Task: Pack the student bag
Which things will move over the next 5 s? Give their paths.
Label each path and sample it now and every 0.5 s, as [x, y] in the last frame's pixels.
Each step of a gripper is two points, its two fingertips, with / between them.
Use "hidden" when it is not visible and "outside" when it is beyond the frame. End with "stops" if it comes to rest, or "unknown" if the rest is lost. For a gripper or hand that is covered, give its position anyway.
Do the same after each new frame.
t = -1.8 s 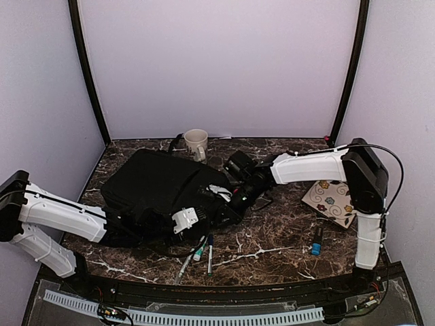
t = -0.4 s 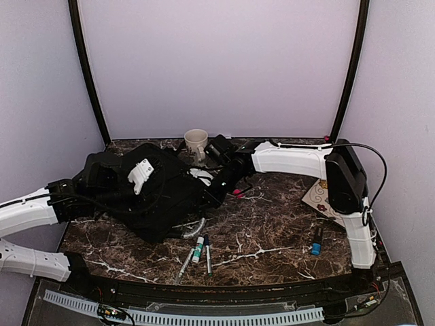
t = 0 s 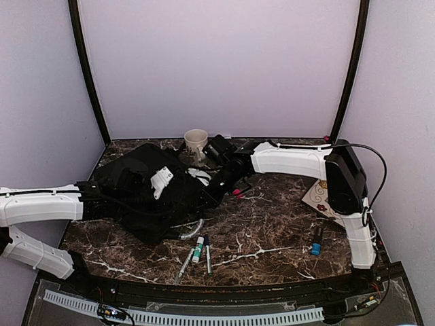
black backpack: [152, 192] [152, 192] [148, 194] [144, 198] [142, 199] stops
robot's left gripper: [170, 191]/[183, 207] [178, 204]/[178, 204] [170, 209]/[171, 210] [162, 214]/[162, 214] [151, 204]/[156, 214] [167, 197]/[177, 217] [181, 206]/[181, 208] [180, 210]/[180, 210] [180, 203]/[184, 212] [172, 171]/[184, 189] [139, 169]/[157, 188]
robot's right gripper: [194, 210]/[194, 209] [194, 209]/[194, 208] [205, 199]/[205, 199] [200, 195]/[200, 194] [204, 193]/[205, 193] [195, 200]/[195, 200] [198, 199]/[198, 199] [194, 193]/[194, 193] [210, 184]/[215, 180] [249, 170]/[256, 162] [295, 214]/[297, 201]

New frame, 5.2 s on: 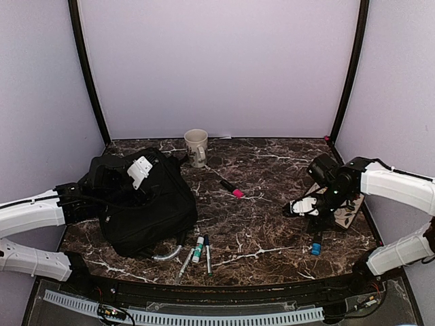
black highlighter with blue cap: [317, 241] [316, 240] [315, 238] [306, 235] [287, 231] [268, 227] hidden hidden hidden hidden hidden
robot's left gripper: [140, 169]/[158, 187] [142, 172]/[160, 190] [144, 174]/[160, 192] [145, 176]/[162, 195] [146, 183]/[161, 203] [137, 183]/[149, 199] [138, 180]/[138, 181] [140, 181]/[141, 181] [140, 180]/[140, 180] [142, 181]/[142, 181] [133, 174]/[144, 183]
robot's right gripper: [308, 232]/[307, 217] [325, 244]/[319, 226] [319, 243]/[313, 227] [311, 239]/[309, 232] [275, 227]/[274, 221] [263, 234]/[263, 227] [233, 196]/[232, 189] [181, 212]/[178, 203] [167, 211]/[164, 203] [158, 204]/[156, 196] [162, 205]/[160, 197]

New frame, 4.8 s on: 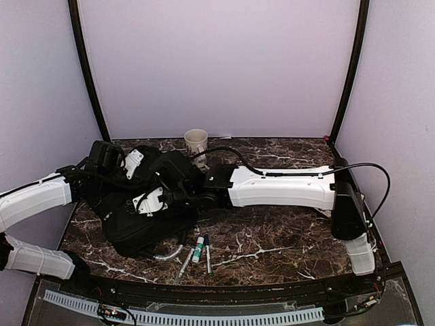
black highlighter with blue cap: hidden hidden [162, 209] hidden [164, 213] hidden hidden hidden [148, 199] [149, 191] [148, 189]
robot's left gripper: [139, 178]/[145, 183] [133, 180]/[145, 190] [133, 191]/[144, 202] [134, 195]/[144, 209] [124, 184]/[127, 188] [130, 189]/[132, 191] [137, 185]/[138, 185] [140, 184]/[140, 185] stops
robot's right gripper: [157, 198]/[155, 190] [164, 208]/[162, 200] [166, 211]/[164, 204] [168, 213]/[166, 205] [169, 215]/[167, 208] [170, 216]/[168, 209] [158, 196]/[156, 188] [159, 207]/[157, 200] [150, 189]/[149, 182] [155, 194]/[152, 183] [155, 207]/[152, 195]

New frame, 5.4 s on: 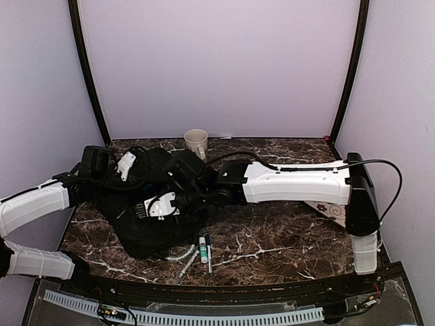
black backpack: [148, 202] [148, 202] [147, 198] [146, 191] [146, 191] [145, 195] [145, 199] stops
black highlighter with blue cap: [149, 187] hidden hidden hidden [143, 175] hidden hidden hidden hidden hidden hidden
robot's left gripper: [142, 183]/[142, 184] [142, 184]/[142, 184] [141, 183]/[141, 183] [135, 169]/[135, 170] [129, 168]/[130, 168] [130, 166]/[130, 167] [131, 176]/[132, 176] stops
robot's right gripper: [165, 219]/[162, 203] [184, 230]/[179, 214] [178, 219]/[177, 218] [172, 189]/[172, 188] [170, 194]/[170, 193] [175, 192]/[174, 186] [214, 183]/[216, 171] [228, 193]/[234, 184] [232, 193]/[237, 186] [233, 189]/[236, 186] [196, 179]/[199, 169]

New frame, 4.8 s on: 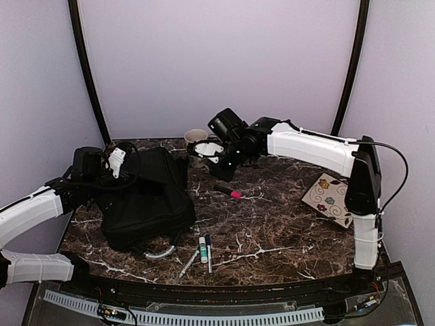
black highlighter with pink cap: [227, 192] [227, 192] [227, 192] [228, 192] [230, 192] [216, 190] [213, 184] [212, 182] [212, 185] [212, 189] [217, 192]
robot's right gripper: [212, 174]/[213, 172] [212, 187]/[218, 174] [223, 188]/[229, 179] [225, 193]/[230, 187] [228, 195]/[231, 190] [199, 197]/[199, 195] [218, 182]/[220, 169] [212, 189]/[212, 173] [209, 192]/[210, 179] [213, 198]/[215, 190] [215, 194]/[217, 190]

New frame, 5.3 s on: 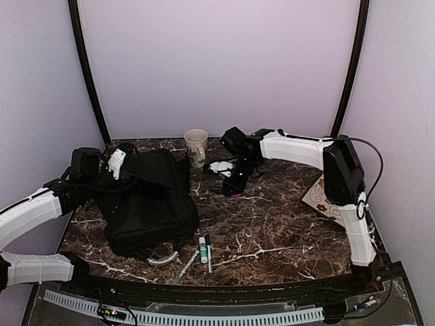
black highlighter with pink cap: [226, 192] [206, 164] hidden hidden hidden [182, 178] [178, 173] [172, 177] [169, 181] [163, 180] [158, 183]
robot's left gripper: [137, 179]/[138, 179] [148, 170]/[149, 170] [148, 172]/[149, 172] [147, 171]/[147, 171] [146, 172]/[146, 172] stops
robot's right gripper: [226, 195]/[228, 189] [192, 174]/[193, 167] [177, 184]/[178, 176] [169, 183]/[169, 170] [172, 183]/[174, 166] [184, 184]/[187, 171] [173, 177]/[174, 172] [167, 183]/[168, 180] [171, 190]/[172, 187] [157, 183]/[159, 181] [153, 195]/[162, 186]

